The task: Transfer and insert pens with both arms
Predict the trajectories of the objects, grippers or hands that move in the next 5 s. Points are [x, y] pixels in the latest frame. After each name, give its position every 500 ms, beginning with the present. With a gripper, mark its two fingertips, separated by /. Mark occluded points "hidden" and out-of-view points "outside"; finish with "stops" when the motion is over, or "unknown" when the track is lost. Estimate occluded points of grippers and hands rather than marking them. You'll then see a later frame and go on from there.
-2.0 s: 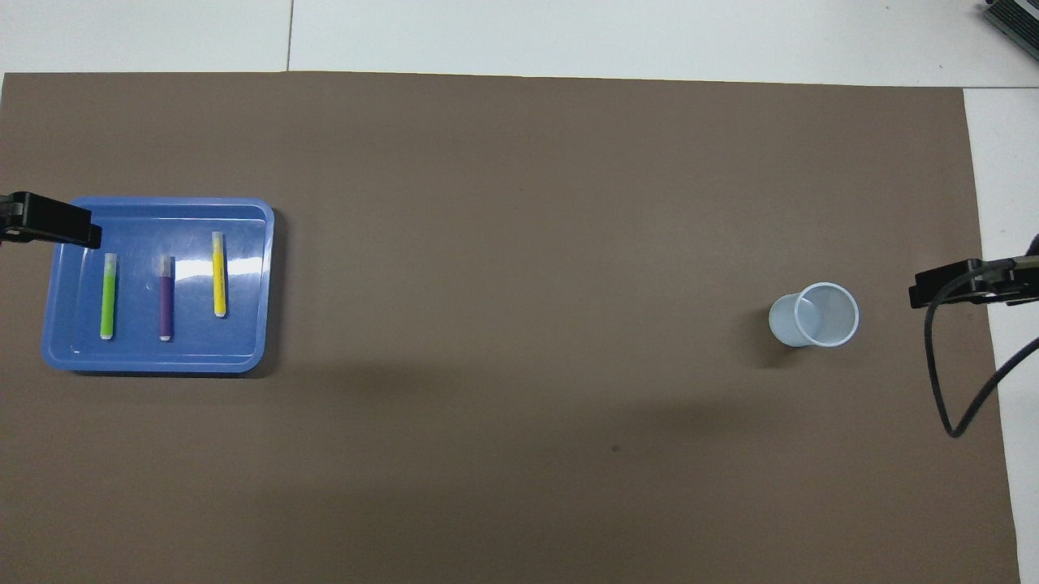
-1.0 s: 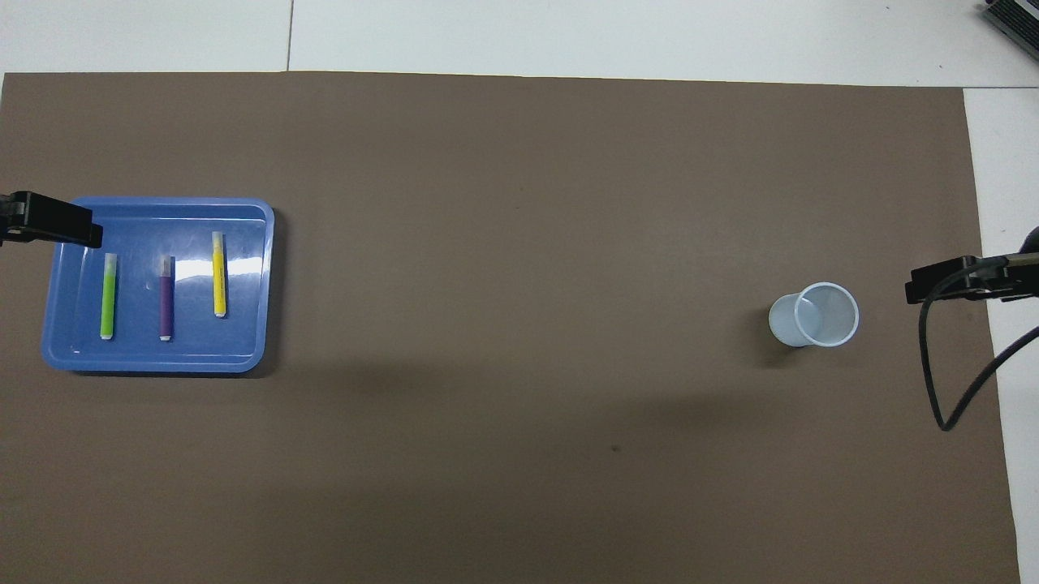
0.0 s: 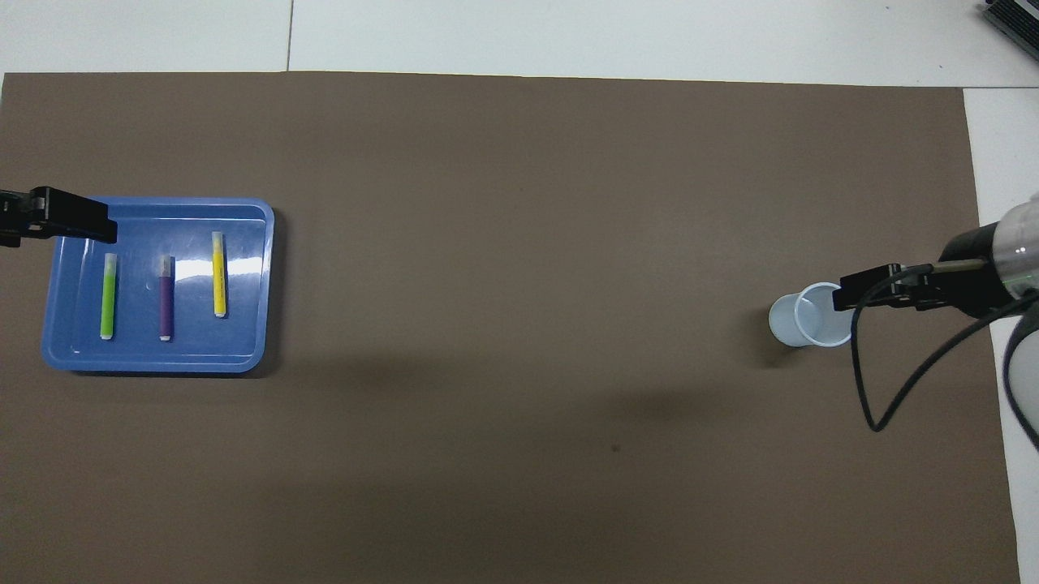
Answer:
robot's left gripper: [110, 236]/[20, 241] [116, 249]/[33, 254] [143, 248]/[66, 253] [161, 234]/[91, 239] [173, 233]/[106, 238] [198, 235]/[137, 242] [219, 233]/[162, 240] [234, 240]/[179, 246] [236, 247]/[186, 250] [236, 248]/[197, 252] [227, 249]/[212, 251]
robot's right gripper: [875, 318]/[800, 309] [848, 334]/[773, 323] [844, 342]/[771, 331] [846, 342]/[773, 328] [834, 349]/[764, 325] [812, 357]/[748, 324] [803, 361]/[741, 323] [799, 363]/[737, 326] [794, 364]/[732, 326] [793, 364]/[732, 326] [732, 350]/[682, 298]

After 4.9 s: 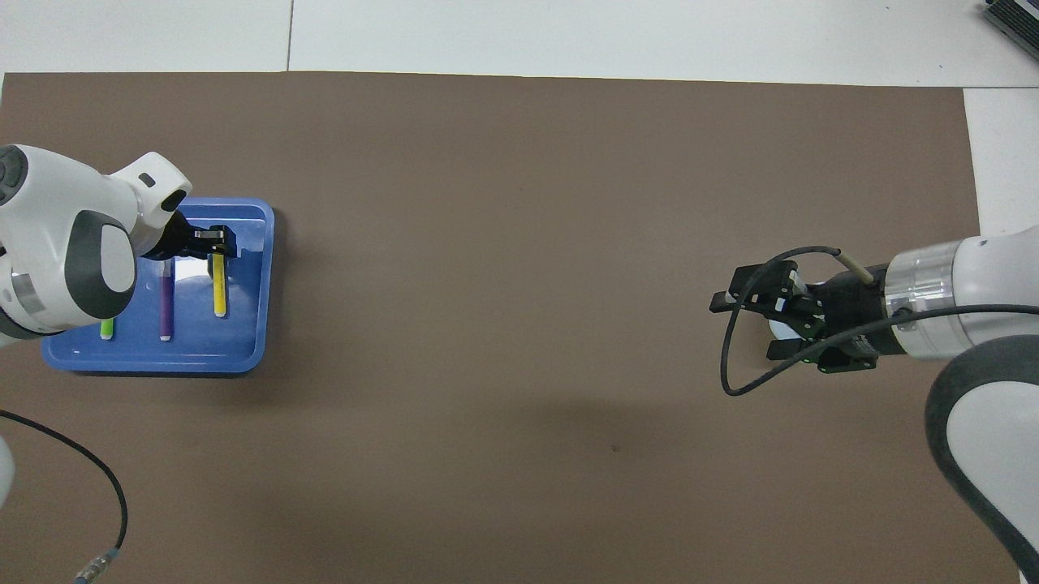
yellow pen: [219, 274] [222, 273] [221, 273] [218, 274] [218, 273] [216, 270] [219, 261] [228, 237] [232, 212] [256, 199] [305, 189]
robot's left gripper: [227, 249]/[211, 251] [220, 247]/[217, 247] [220, 246]/[217, 247] [232, 248]/[209, 249] [226, 247]/[217, 248] [225, 247]/[216, 247] [221, 234]/[212, 235] [229, 208]/[221, 212] [222, 176]/[217, 184] [225, 164]/[222, 175] [302, 162]/[301, 173]
robot's right gripper: [746, 348]/[696, 297] [663, 360]/[613, 310] [609, 358]/[561, 314] [612, 352]/[561, 318] [608, 359]/[558, 323] [598, 340]/[553, 302] [564, 340]/[517, 304] stops

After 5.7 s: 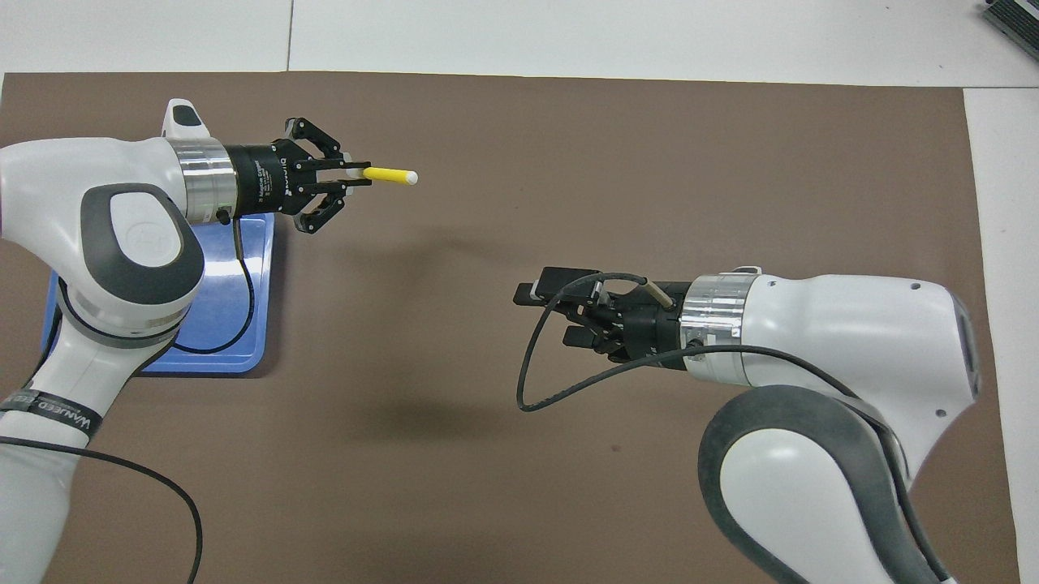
yellow pen: [380, 174] [437, 186] [448, 201] [468, 214] [470, 217] [472, 220] [472, 221] [472, 221] [472, 221] [474, 223] [506, 258]
robot's left gripper: [367, 164]/[368, 176] [421, 174]/[421, 186] [430, 188]/[431, 200] [448, 200]/[449, 212] [454, 205]/[454, 217] [453, 205]/[454, 217] [452, 205]/[453, 217] [453, 205]/[454, 217] [452, 204]/[453, 216] [454, 201]/[455, 222] [454, 187]/[454, 243]
robot's right gripper: [568, 335]/[523, 296] [569, 335]/[524, 294] [569, 322]/[526, 281] [547, 291]/[503, 248] [537, 252]/[498, 211] [518, 244]/[478, 205] [508, 240]/[476, 209] [498, 232]/[481, 216] [494, 228]/[485, 220] [493, 231]/[484, 224] [526, 273]/[515, 269]

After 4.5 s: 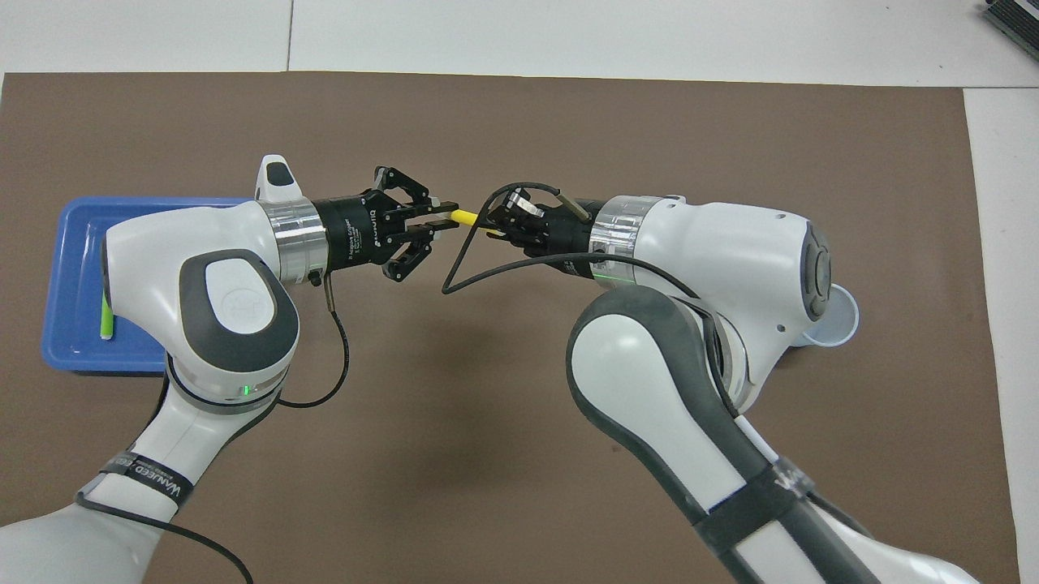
yellow pen: [472, 221] [497, 255] [621, 297] [796, 295] [813, 300] [822, 306] [808, 314] [812, 320] hidden hidden hidden
robot's left gripper: [453, 202]/[454, 220] [454, 187]/[455, 244] [444, 210]/[434, 260] [362, 235]/[334, 273] [260, 251]/[222, 272] [190, 266]/[144, 272] [168, 264]/[124, 267] [163, 261]/[122, 264] [169, 259]/[129, 262] [174, 258]/[135, 262] [176, 256]/[142, 259]
robot's right gripper: [493, 230]/[485, 222] [522, 269]/[510, 266] [643, 293]/[630, 294] [819, 290]/[806, 295] [861, 291]/[849, 297] [870, 294]/[842, 309] [909, 297]/[845, 332] [809, 322]/[741, 336] [715, 325]/[648, 310] [686, 330]/[620, 307] [684, 331]/[619, 306]

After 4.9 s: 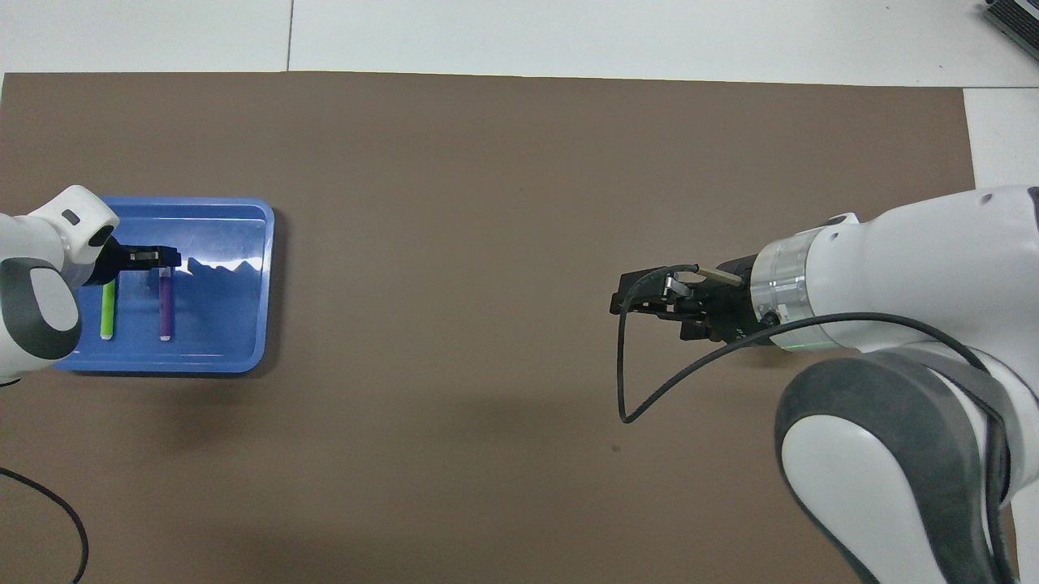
purple pen: [166, 298] [164, 298] [163, 298] [163, 298] [166, 300] [168, 298] [191, 280] [223, 245] [263, 200] [341, 204] [405, 218]
robot's left gripper: [175, 257]/[141, 260] [172, 256]/[149, 257] [166, 255]/[157, 255] [167, 255]/[157, 255] [169, 256]/[160, 256] [175, 252]/[166, 253] [189, 234]/[181, 238] [208, 206]/[203, 214] [238, 173]/[237, 184] [315, 175]/[314, 187] [390, 193]/[389, 204]
robot's right gripper: [684, 331]/[619, 306] [684, 331]/[619, 306] [684, 331]/[619, 306] [684, 331]/[619, 306] [684, 331]/[619, 306] [684, 331]/[619, 306] [684, 331]/[619, 306] [684, 332]/[619, 307] [684, 332]/[619, 306] [667, 329]/[606, 294] [588, 301]/[539, 251]

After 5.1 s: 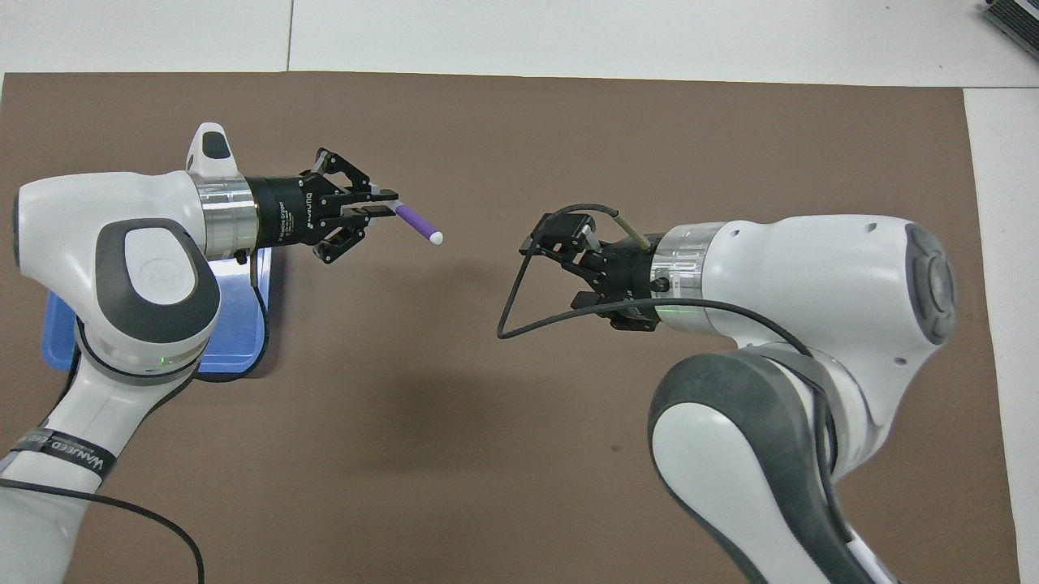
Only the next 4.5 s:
purple pen: [414, 221] [443, 245] [461, 257] [461, 257] [462, 258] [461, 256] [462, 256] [484, 270] [607, 302] [771, 307]
robot's left gripper: [392, 193]/[391, 205] [427, 226]/[426, 237] [431, 228]/[430, 239] [431, 227]/[430, 238] [434, 229]/[433, 240] [431, 226]/[431, 237] [434, 229]/[433, 240] [432, 211]/[429, 256] [412, 195]/[408, 259] [325, 215]/[301, 268]
robot's right gripper: [577, 299]/[529, 248] [499, 291]/[456, 236] [504, 282]/[459, 232] [494, 279]/[458, 238] [485, 276]/[458, 243] [475, 266]/[466, 255] [478, 268]/[469, 258] [496, 278]/[486, 269] [616, 307]/[603, 304] [831, 314]/[817, 320]

